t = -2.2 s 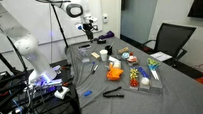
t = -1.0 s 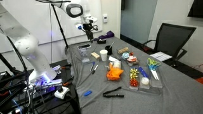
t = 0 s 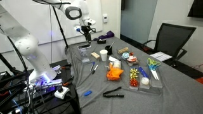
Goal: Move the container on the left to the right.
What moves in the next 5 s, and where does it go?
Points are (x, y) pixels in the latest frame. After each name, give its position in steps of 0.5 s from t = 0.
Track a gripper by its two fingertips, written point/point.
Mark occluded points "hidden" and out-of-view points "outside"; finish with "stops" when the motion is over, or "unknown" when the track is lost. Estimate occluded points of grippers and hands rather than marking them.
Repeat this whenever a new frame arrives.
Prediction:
gripper: (90, 44)/(87, 41) (87, 45)/(85, 41) (85, 45)/(83, 41) (85, 44)/(83, 41) (82, 45)/(82, 42) (79, 47)/(80, 45) (79, 50)/(80, 47) (79, 52)/(80, 49) (80, 52)/(82, 49) (81, 53)/(83, 50) (82, 54)/(84, 52)

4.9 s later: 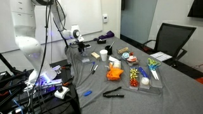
clear plastic container: (83, 52) (83, 53) (83, 51) (83, 50) (84, 48) (85, 46) (86, 45) (85, 45) (85, 45) (82, 46) (81, 49)
gripper: (82, 54)/(84, 51) (83, 54)/(84, 52) (83, 52)/(83, 52) (83, 50)/(84, 50) (85, 48)/(85, 48) (86, 46)/(86, 46) (88, 46)/(88, 46) (88, 46)/(88, 46) (88, 45)/(87, 45) (85, 46)/(85, 46) (85, 50)/(85, 50)

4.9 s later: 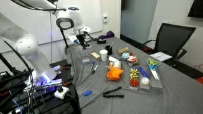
clear plastic container: (81, 48) (82, 52) (83, 56) (84, 57) (84, 58) (84, 60) (84, 62) (83, 63) (83, 65) (83, 66) (84, 67)
gripper: (85, 49)/(85, 49) (86, 52)/(86, 52) (88, 57)/(88, 57) (88, 57)/(88, 57) (88, 58)/(88, 58) (89, 60)/(89, 60) (88, 63)/(88, 63) (88, 63)/(88, 63) (88, 64)/(88, 64) (88, 66)/(87, 66) (89, 67)/(86, 66)

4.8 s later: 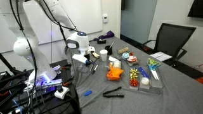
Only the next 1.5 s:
gripper: (89, 67)/(87, 66) (91, 67)/(85, 65) (93, 66)/(86, 64) (93, 65)/(86, 62)

